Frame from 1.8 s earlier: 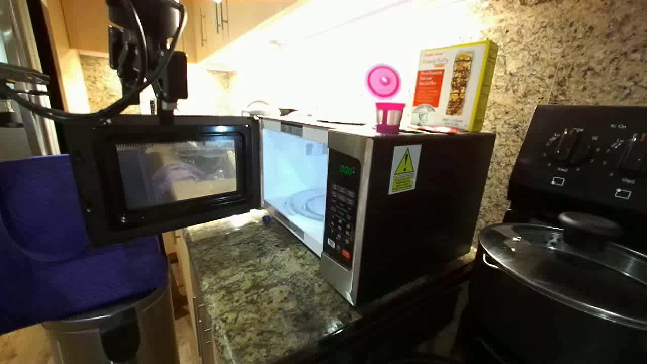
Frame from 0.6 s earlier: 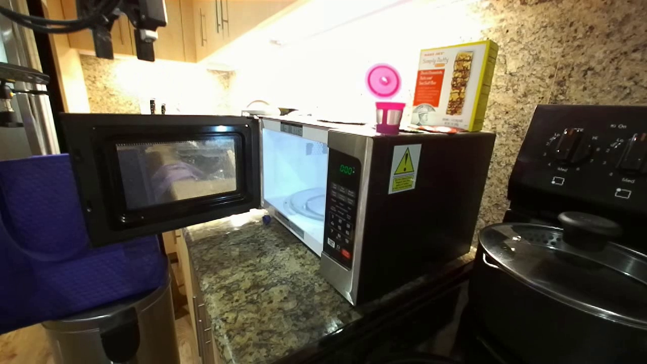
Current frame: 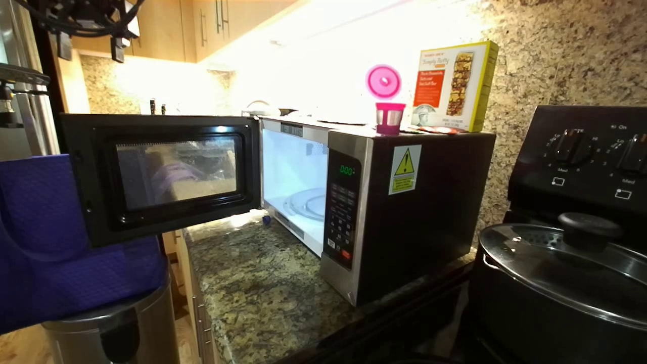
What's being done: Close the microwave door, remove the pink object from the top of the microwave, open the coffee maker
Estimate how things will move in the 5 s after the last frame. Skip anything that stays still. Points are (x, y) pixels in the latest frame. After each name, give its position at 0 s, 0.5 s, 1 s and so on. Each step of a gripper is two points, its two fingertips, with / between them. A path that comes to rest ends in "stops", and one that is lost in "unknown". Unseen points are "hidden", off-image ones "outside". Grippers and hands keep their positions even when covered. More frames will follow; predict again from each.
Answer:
microwave door: (167, 174) (167, 174) (167, 174) (167, 174) (167, 174) (168, 175) (175, 179) (187, 184) (201, 187) (217, 190) (230, 192)
gripper: (116, 61)/(68, 60) (126, 71)/(71, 66) (131, 76)/(76, 69) (144, 95)/(94, 90) (147, 125)/(97, 119) (160, 143)/(112, 142) (149, 133)/(104, 137) (148, 132)/(104, 136) (136, 135)/(98, 136) (114, 126)/(87, 123) (107, 130)/(92, 128)

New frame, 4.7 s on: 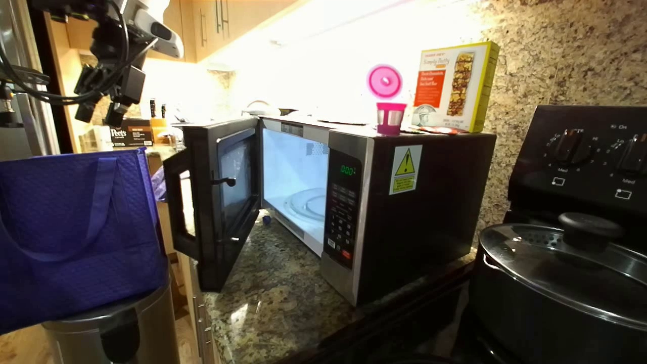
microwave door: (223, 191) (234, 192) (244, 193) (248, 193) (249, 193) (249, 193) (259, 192) (276, 190) (284, 189) stops
gripper: (110, 126)/(84, 122) (111, 132)/(103, 130) (133, 130)/(141, 132) (149, 110)/(156, 117) (151, 113)/(160, 121) (193, 127)/(203, 132) (230, 140)/(236, 138) (271, 142)/(274, 142) (296, 134)/(286, 139) (300, 137)/(287, 140) (312, 133)/(294, 140)

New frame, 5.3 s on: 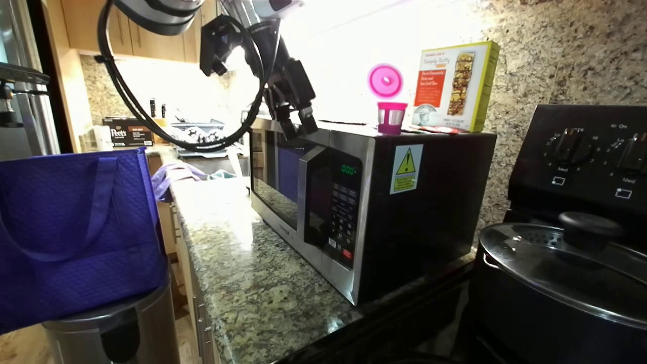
gripper: (312, 133)/(294, 140) (305, 118)/(287, 128) (267, 81)/(252, 96) (270, 59)/(256, 78) (270, 62)/(256, 81) (317, 15)/(295, 56) (376, 19)/(339, 63) (392, 63)/(350, 92) (382, 77)/(338, 102) (372, 91)/(330, 108) (377, 98)/(334, 114)

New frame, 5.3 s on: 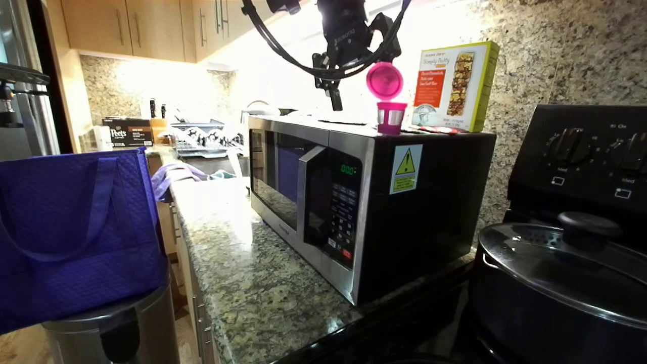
pink reusable coffee pod: (386, 100) (389, 94) (393, 93) (382, 111) (383, 115) (383, 115) (383, 115) (379, 110) (360, 85) (340, 81) (326, 90)
gripper: (384, 93)/(341, 111) (393, 108)/(359, 117) (400, 107)/(356, 118) (402, 100)/(355, 113) (402, 97)/(355, 110) (403, 99)/(357, 113) (395, 111)/(363, 119) (389, 112)/(368, 117) (367, 82)/(349, 88) (343, 81)/(328, 87) (343, 84)/(328, 89)

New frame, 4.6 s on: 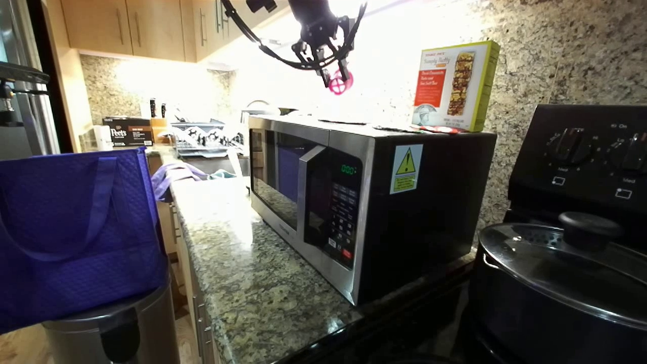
pink reusable coffee pod: (340, 82) (322, 92) (304, 101) (292, 103) (302, 101) (312, 108) hidden hidden hidden hidden hidden
gripper: (346, 81)/(330, 87) (339, 86)/(324, 92) (307, 105)/(295, 109) (301, 108)/(291, 111) (310, 104)/(301, 106) (314, 114)/(307, 114) (311, 114)/(306, 113) (304, 115)/(295, 113) (271, 88)/(264, 101) (253, 59)/(244, 79) (247, 71)/(233, 85)

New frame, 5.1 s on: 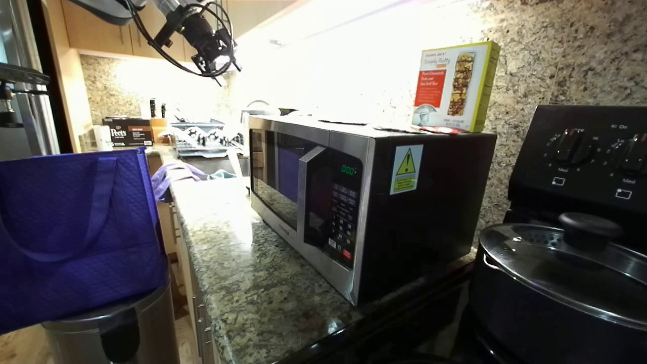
gripper: (242, 71)/(225, 85) (233, 91)/(211, 104) (232, 107)/(209, 120) (240, 106)/(219, 122) (241, 106)/(222, 123) (240, 113)/(220, 129) (240, 114)/(219, 129) (249, 103)/(231, 121) (259, 90)/(244, 111) (258, 90)/(243, 111) (255, 97)/(238, 116)

